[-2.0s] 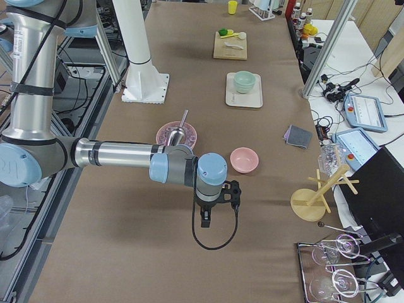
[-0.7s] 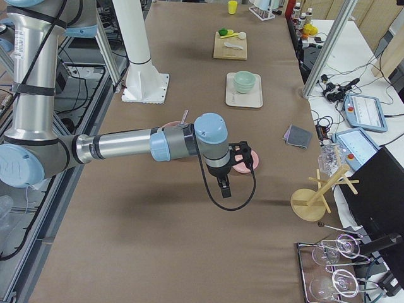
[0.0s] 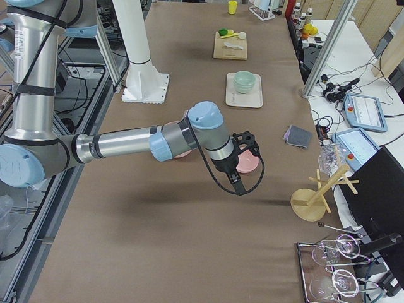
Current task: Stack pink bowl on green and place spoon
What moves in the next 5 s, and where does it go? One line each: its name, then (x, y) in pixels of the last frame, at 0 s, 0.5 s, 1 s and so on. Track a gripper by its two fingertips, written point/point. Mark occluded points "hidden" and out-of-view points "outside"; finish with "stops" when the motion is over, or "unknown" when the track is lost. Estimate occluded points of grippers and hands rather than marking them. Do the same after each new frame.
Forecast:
small pink bowl: (244, 160) (244, 160) (244, 160) (244, 160) (244, 160) (244, 160) (245, 158) (250, 145) (255, 132) (259, 100) (253, 83)
robot's right gripper: (234, 175)/(243, 194) (233, 174)/(243, 193) (226, 160)/(233, 179) (231, 152)/(233, 169) (241, 159)/(242, 174) (242, 163)/(243, 174) (241, 166)/(242, 175) (242, 166)/(242, 167) (257, 139)/(258, 139) (260, 108)/(260, 109) (251, 83)/(251, 84)

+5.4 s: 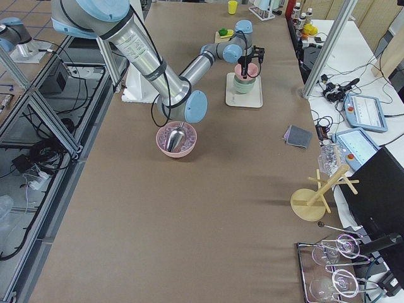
robot's left gripper: outside outside outside outside outside outside outside/(233, 4) (236, 17)/(234, 22) (237, 35)/(236, 40) (238, 44)/(237, 49) (237, 48)/(236, 50)
robot's right gripper: (245, 78)/(245, 79) (245, 82)/(245, 82) (242, 83)/(242, 83) (243, 83)/(243, 84) (244, 84)/(244, 85) (245, 82)/(245, 87) (251, 89)/(251, 99) (260, 102)/(263, 114) (266, 120)/(271, 134) (255, 140)/(260, 156) (250, 151)/(256, 168)

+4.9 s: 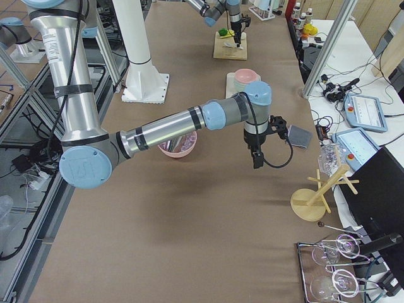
white spoon: (233, 45) (233, 45) (233, 45) (233, 46) (236, 49) (240, 57) (240, 67) (241, 76) (244, 76) (248, 75) (250, 75)
robot's left gripper: (238, 47)/(236, 50) (237, 49)/(236, 51) (236, 50)/(235, 51) (236, 50)/(235, 51) (241, 51)/(241, 52) (245, 62)/(246, 63) (248, 73)/(248, 74) (246, 79)/(246, 80) (247, 78)/(247, 79) (251, 74)/(252, 75) (253, 75)/(253, 76)
robot's right gripper: (251, 149)/(257, 167) (249, 153)/(254, 171) (248, 154)/(254, 172) (248, 155)/(253, 172) (240, 164)/(244, 183) (235, 174)/(241, 194) (232, 178)/(238, 199) stops

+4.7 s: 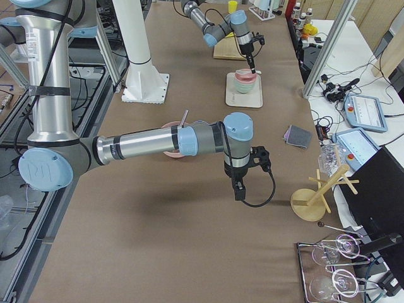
robot's left gripper: (253, 74)/(253, 75) (253, 76)/(253, 77) (253, 74)/(254, 77) (254, 61)/(255, 66) (256, 30)/(253, 37) (247, 9)/(242, 14) (233, 1)/(231, 6) outside/(225, 4) outside/(224, 1) stops
robot's right gripper: (233, 178)/(238, 198) (233, 178)/(239, 198) (233, 179)/(239, 199) (231, 181)/(236, 202) (223, 188)/(227, 209) (217, 196)/(219, 217) stops

